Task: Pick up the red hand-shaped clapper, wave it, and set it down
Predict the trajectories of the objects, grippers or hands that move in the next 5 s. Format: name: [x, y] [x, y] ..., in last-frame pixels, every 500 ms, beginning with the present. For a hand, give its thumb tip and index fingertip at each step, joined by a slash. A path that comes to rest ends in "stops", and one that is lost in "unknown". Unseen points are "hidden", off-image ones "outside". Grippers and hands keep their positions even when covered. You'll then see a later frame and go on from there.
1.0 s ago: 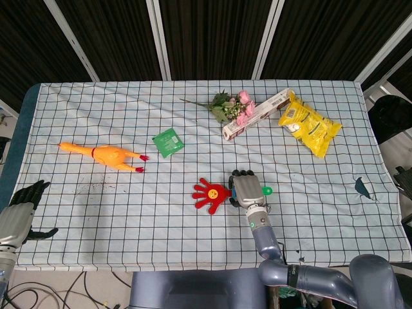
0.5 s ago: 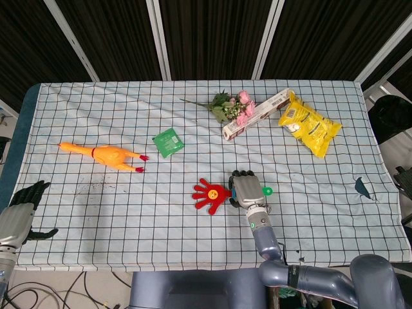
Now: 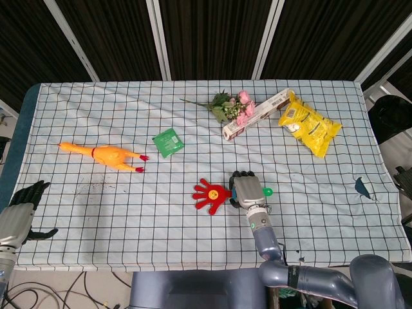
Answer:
red hand-shaped clapper with green handle: [228, 195] [228, 193] [228, 190] [225, 181] [224, 162] [244, 178] [242, 145] [247, 154] [264, 160] [262, 136] [256, 178]
right robot hand: [230, 198]/[230, 187] [230, 197]/[230, 186] [229, 196]/[229, 185] [226, 188]/[228, 177] [226, 172]/[231, 161] [244, 184]/[246, 174] [243, 156]/[248, 145] [250, 163]/[255, 152] [264, 168]/[267, 157] [263, 147]/[269, 136] [257, 184]/[260, 173]

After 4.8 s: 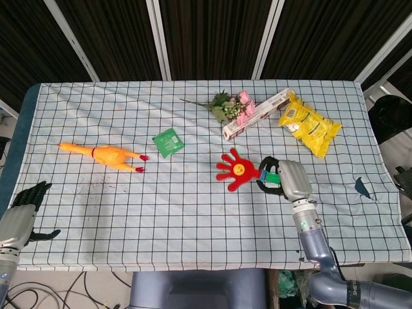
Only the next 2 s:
red hand-shaped clapper with green handle: [256, 174] [256, 184] [263, 187] [263, 182] [263, 178]
right robot hand: [258, 180]/[261, 169] [256, 190]/[258, 179] [263, 192]/[264, 182] [304, 205]/[310, 174] [337, 215]/[347, 168]

